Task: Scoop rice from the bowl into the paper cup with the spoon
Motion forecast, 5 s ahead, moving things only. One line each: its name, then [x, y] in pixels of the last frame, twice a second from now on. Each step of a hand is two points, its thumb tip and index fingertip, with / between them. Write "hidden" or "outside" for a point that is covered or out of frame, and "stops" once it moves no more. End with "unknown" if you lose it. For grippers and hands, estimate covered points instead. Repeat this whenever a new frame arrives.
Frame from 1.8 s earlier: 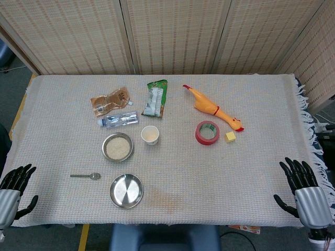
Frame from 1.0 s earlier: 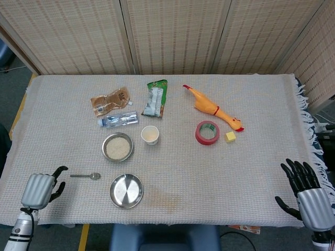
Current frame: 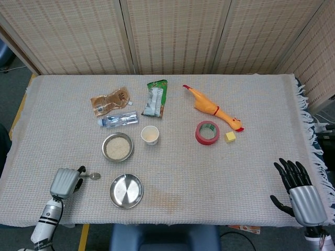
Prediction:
metal spoon: [87, 176] [87, 176] [86, 177] [84, 176] [83, 170] [86, 157] [95, 146] [104, 143] [108, 144] [111, 146] [112, 148]
left robot hand: [82, 179]/[84, 170] [82, 178]/[84, 172] [81, 178]/[82, 173] [79, 176]/[79, 172] [77, 170]/[78, 165] [81, 157]/[82, 151] [92, 146]/[93, 139] [103, 142]/[103, 135] [107, 143]/[107, 137] [111, 145]/[111, 140] [113, 148]/[115, 144]
right robot hand: [271, 196]/[274, 163] [270, 198]/[272, 164] [269, 199]/[271, 165] [268, 199]/[269, 166] [267, 201]/[267, 167] [266, 202]/[265, 169] stops

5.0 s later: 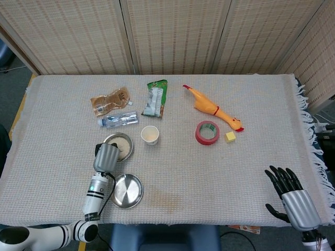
metal spoon: [112, 148] [109, 147] [108, 147] [107, 148] [111, 141] [120, 134] [128, 132] [135, 131] [140, 130] [142, 129] [142, 129]
left robot hand: [113, 148]/[115, 144] [109, 147]/[111, 140] [103, 147]/[105, 138] [100, 150]/[102, 141] [103, 144]/[104, 137] [112, 136]/[113, 130] [121, 134]/[122, 128] [127, 134]/[129, 127] [133, 132]/[136, 123] [140, 128]/[143, 119] [142, 129]/[145, 122]
right robot hand: [266, 204]/[265, 170] [266, 204]/[265, 171] [266, 204]/[264, 171] [265, 205]/[263, 171] [266, 205]/[264, 170] [267, 202]/[266, 167] [268, 199]/[268, 165] [269, 197]/[269, 163] [270, 198]/[270, 164] stops

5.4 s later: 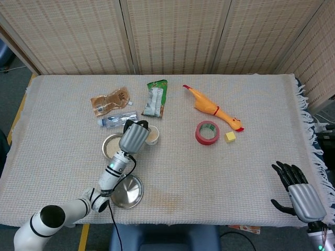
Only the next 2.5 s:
metal spoon: [142, 129] [137, 137] [125, 172] [124, 184] [126, 189] [126, 189]
left robot hand: [143, 130]/[147, 124] [133, 138]/[136, 129] [117, 171]/[120, 161] [116, 184]/[123, 169] [120, 191]/[131, 168] [104, 183]/[111, 156]
right robot hand: [271, 200]/[272, 165] [271, 202]/[271, 166] [268, 206]/[266, 170] [266, 208]/[264, 172] [265, 210]/[262, 174] [269, 207]/[268, 172]

